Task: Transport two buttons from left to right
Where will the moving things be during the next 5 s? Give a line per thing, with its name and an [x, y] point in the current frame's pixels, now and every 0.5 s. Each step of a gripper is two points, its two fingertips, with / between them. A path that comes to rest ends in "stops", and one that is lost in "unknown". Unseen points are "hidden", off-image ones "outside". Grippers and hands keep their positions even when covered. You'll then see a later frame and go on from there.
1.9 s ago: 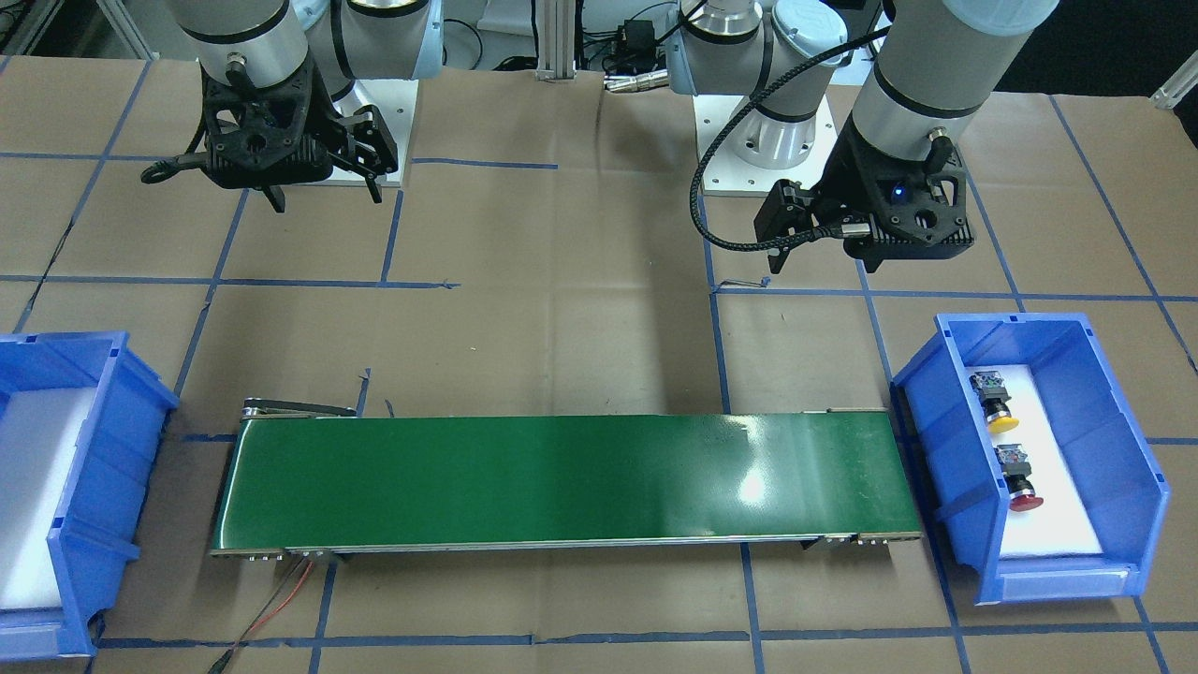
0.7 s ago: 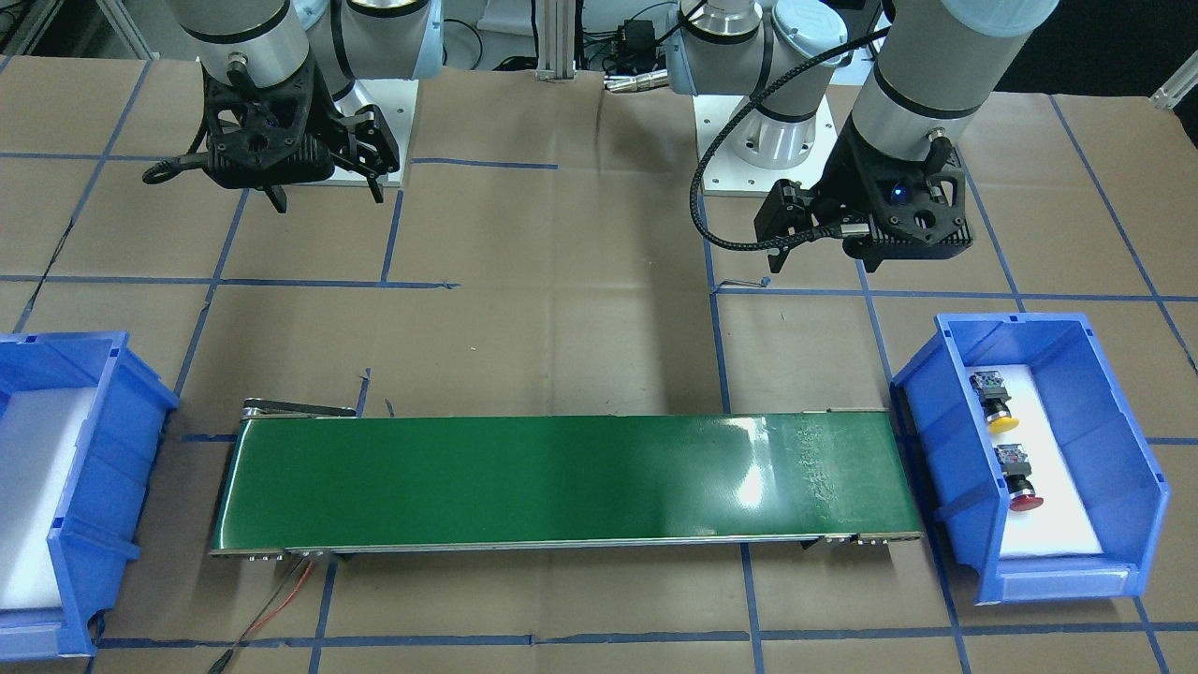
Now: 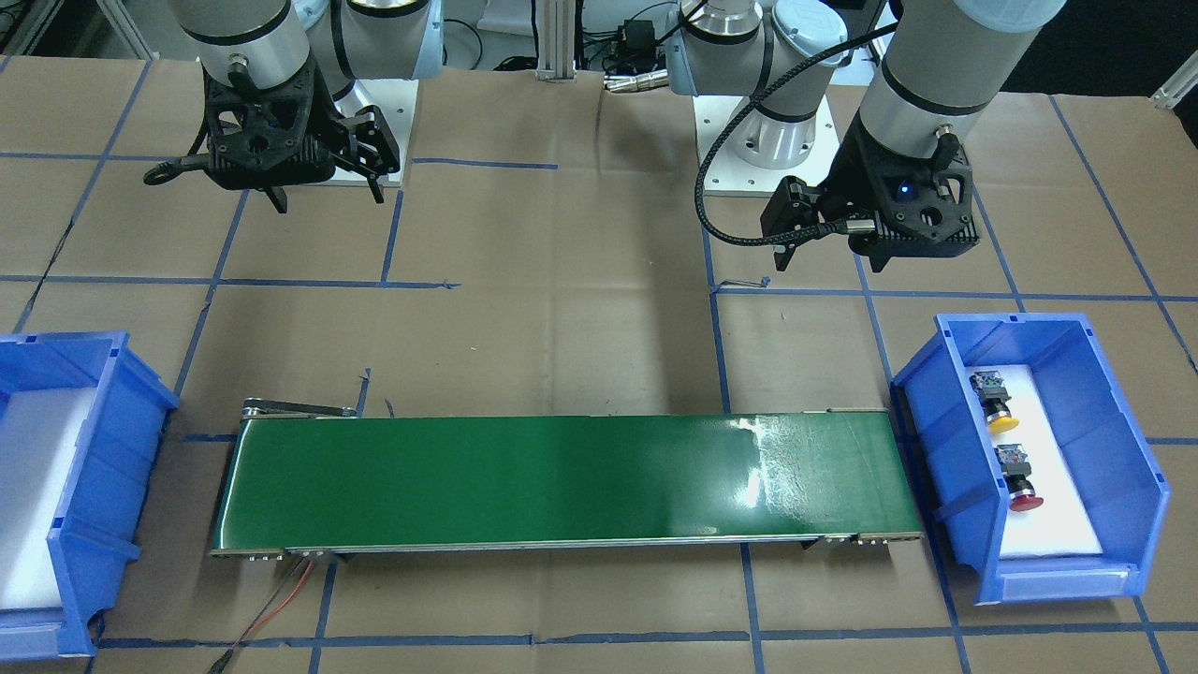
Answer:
yellow push button: [994, 401] [994, 401] [994, 401] [994, 401] [994, 401] [994, 401] [994, 401] [994, 401] [996, 401] [997, 402] [1022, 404]
robot's left gripper: [867, 268]/[781, 266] [939, 276]/[853, 275] [1068, 279]/[986, 280] [1123, 306]/[1049, 309] [1114, 351]/[1042, 352] [1087, 388]/[1018, 389] [1050, 406]/[985, 408] [1033, 416]/[971, 418] [1018, 414]/[960, 415] [999, 417]/[972, 417] [1022, 420]/[1000, 420]

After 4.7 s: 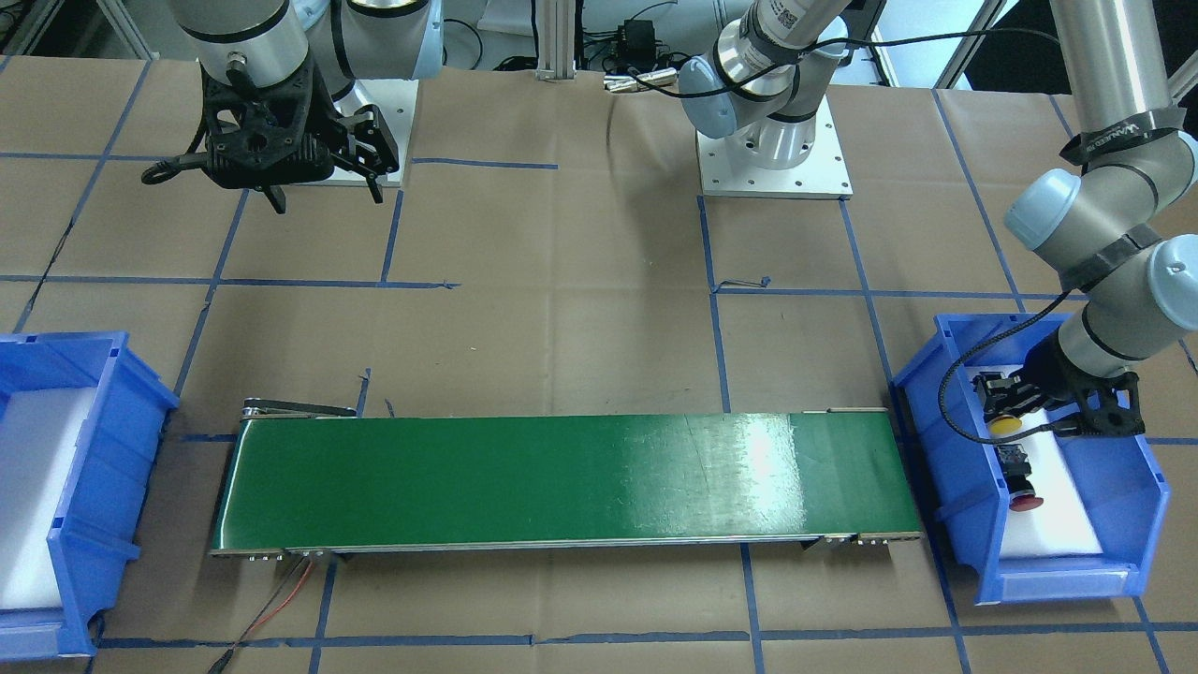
yellow push button: [998, 403] [1033, 404] [1068, 405] [1026, 415] [859, 438] [814, 455] [793, 466] [788, 468] [778, 468] [765, 468] [743, 468]
robot's left gripper: [1000, 417]/[979, 418] [1042, 417]/[1019, 417] [1107, 406]/[1081, 406] [1050, 436]/[1020, 436] [873, 452]/[844, 453] [815, 464]/[787, 465] [800, 480]/[775, 481] [798, 480]/[771, 481] [831, 477]/[761, 481] [863, 426]/[782, 430] [942, 381]/[855, 384]

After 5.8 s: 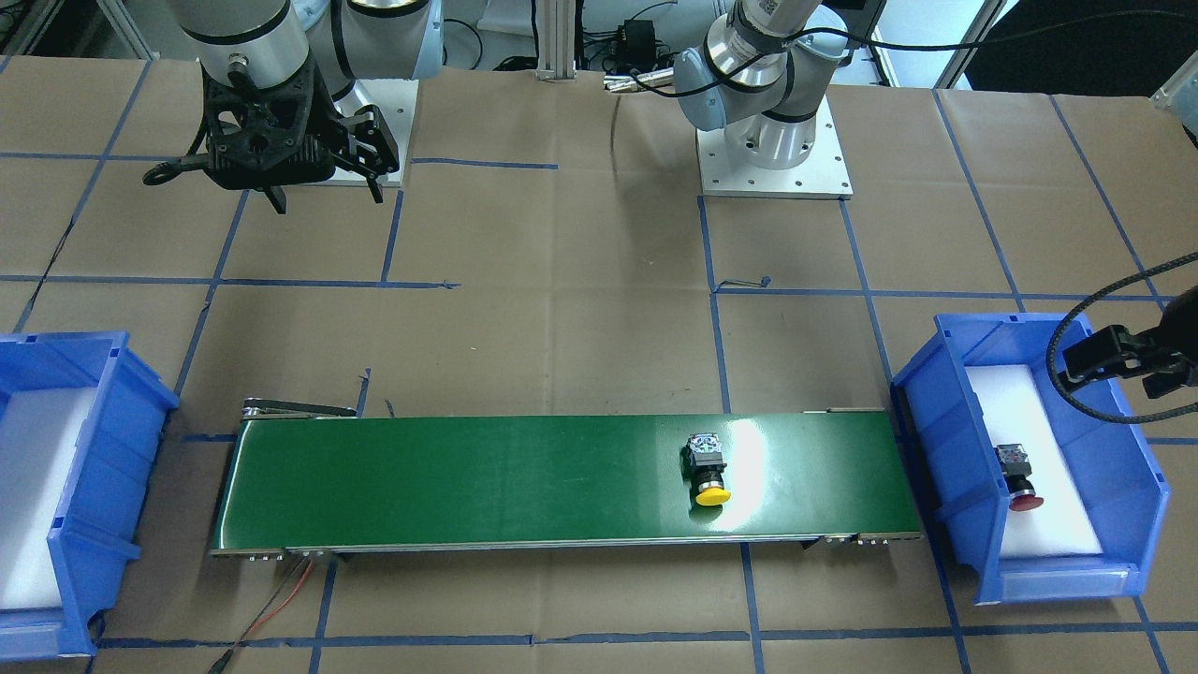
yellow push button: [708, 468] [688, 469] [669, 470] [651, 470] [639, 470] [621, 470] [599, 471] [578, 472] [558, 473] [538, 474] [518, 474]
red push button: [1016, 476] [1016, 476] [1016, 476] [1016, 476] [1016, 476] [1035, 463] [1064, 444] [1065, 431] [1004, 434] [943, 436] [902, 450]
robot's left gripper: [1139, 391]/[1058, 387] [1123, 440]/[1048, 437] [1097, 461]/[1025, 458] [1070, 474]/[1002, 472] [1051, 480]/[987, 478] [1028, 480]/[997, 480] [1051, 474]/[1022, 473] [1102, 427]/[1070, 426] [1075, 428]/[1041, 427] [961, 439]/[925, 437] [894, 441]/[861, 438]

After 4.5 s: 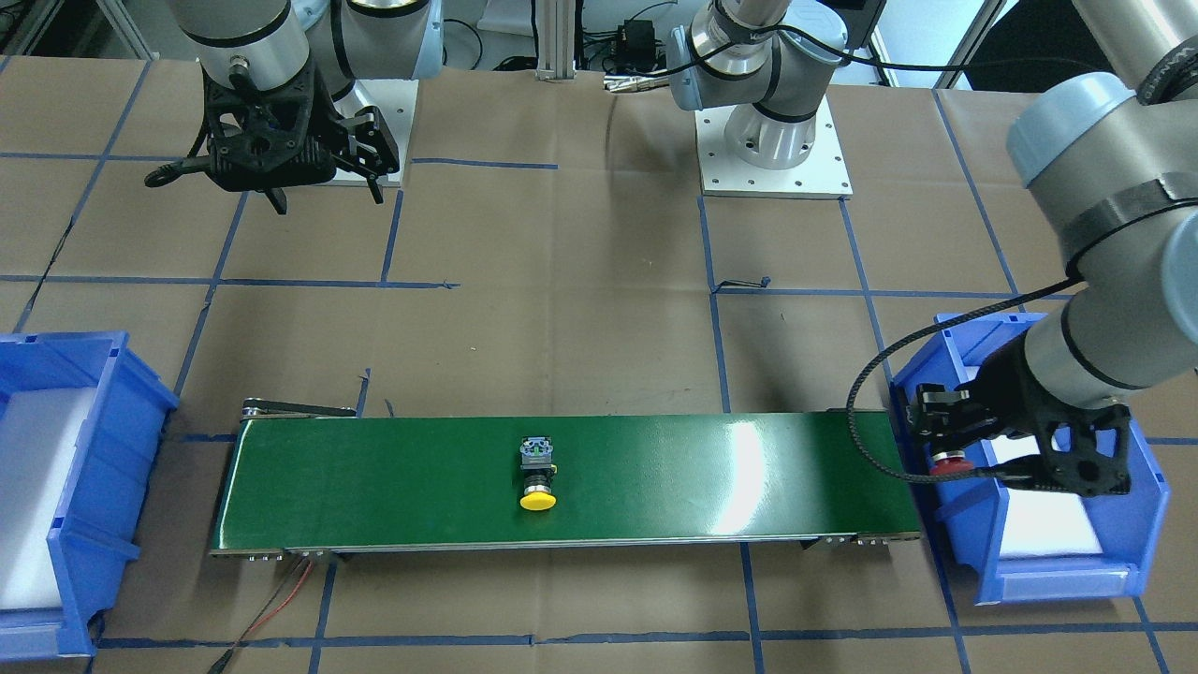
yellow push button: [537, 474] [517, 474] [497, 474] [479, 474] [461, 474] [442, 474] [422, 476] [404, 476] [385, 477] [370, 477] [366, 477]
red push button: [942, 436] [901, 450] [860, 464] [838, 470] [826, 472] [811, 474] [791, 476] [773, 476] [753, 476] [735, 476] [717, 477]
robot's left gripper: [958, 439]/[923, 437] [893, 442]/[860, 438] [871, 467]/[839, 463] [848, 483]/[817, 479] [846, 474]/[811, 470] [887, 457]/[810, 451] [924, 383]/[837, 381] [865, 318]/[776, 318] [860, 290]/[771, 286] [860, 277]/[771, 273] [860, 277]/[771, 273]
robot's right gripper: [376, 197]/[288, 207] [382, 198]/[295, 208] [385, 223]/[300, 233] [388, 329]/[304, 339] [388, 408]/[303, 417] [392, 426]/[310, 430] [397, 443]/[316, 446] [403, 447]/[324, 450] [408, 452]/[330, 455] [411, 460]/[336, 462] [393, 465]/[351, 466]

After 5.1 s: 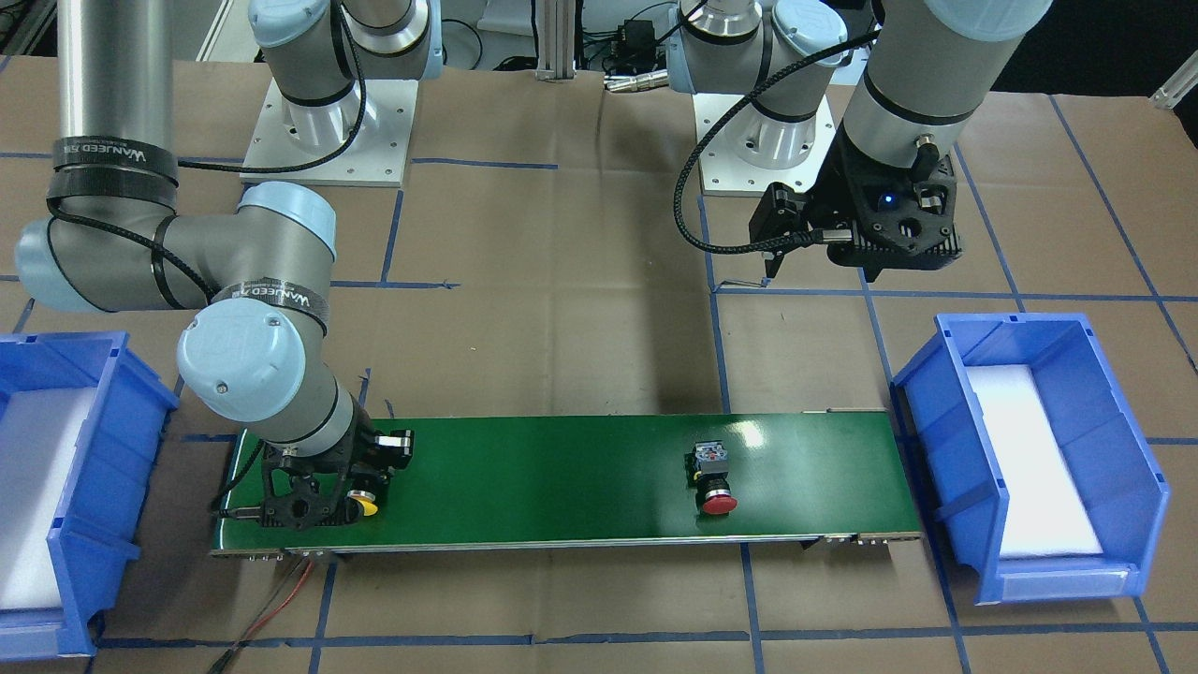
yellow push button: [365, 477] [243, 418] [152, 374] hidden hidden hidden hidden [54, 442] stops
red push button: [713, 477] [694, 478] [675, 479] [656, 479] [638, 479] [621, 479] [603, 479] [586, 480] [568, 480] [551, 481] [533, 481]
robot's right gripper: [389, 465]/[353, 466] [334, 427]/[298, 423] [151, 354]/[110, 347] outside outside [32, 423]/outside [71, 432]/[37, 437] [83, 431]/[43, 437] [71, 425]/outside [7, 393]/outside [142, 371]/[36, 374]

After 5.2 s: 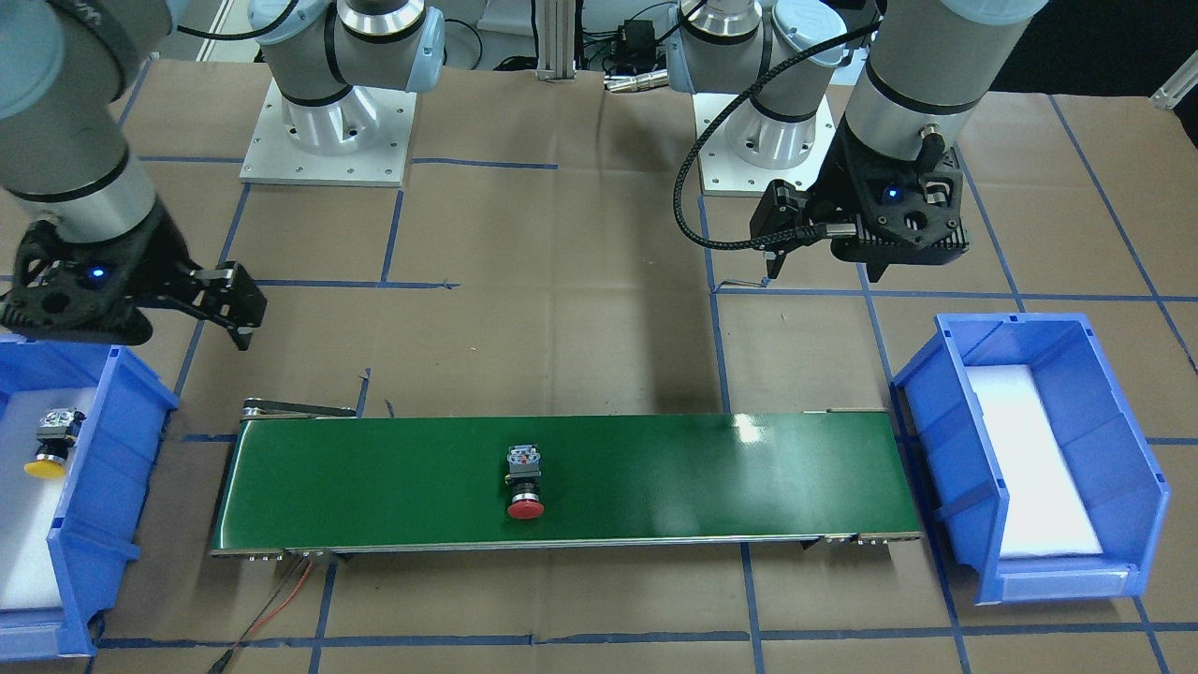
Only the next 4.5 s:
red push button: [524, 481] [505, 481] [488, 483] [471, 483] [454, 483] [438, 484] [422, 485] [407, 484] [393, 483] [379, 482]
robot's right gripper: [243, 340]/[147, 335] [340, 322]/[251, 312] [364, 328]/[279, 323] [378, 340]/[295, 339] [383, 385]/[300, 385] [390, 419]/[310, 418] [417, 444]/[339, 446] [427, 459]/[352, 461] [429, 461]/[358, 462] [406, 452]/[373, 453]

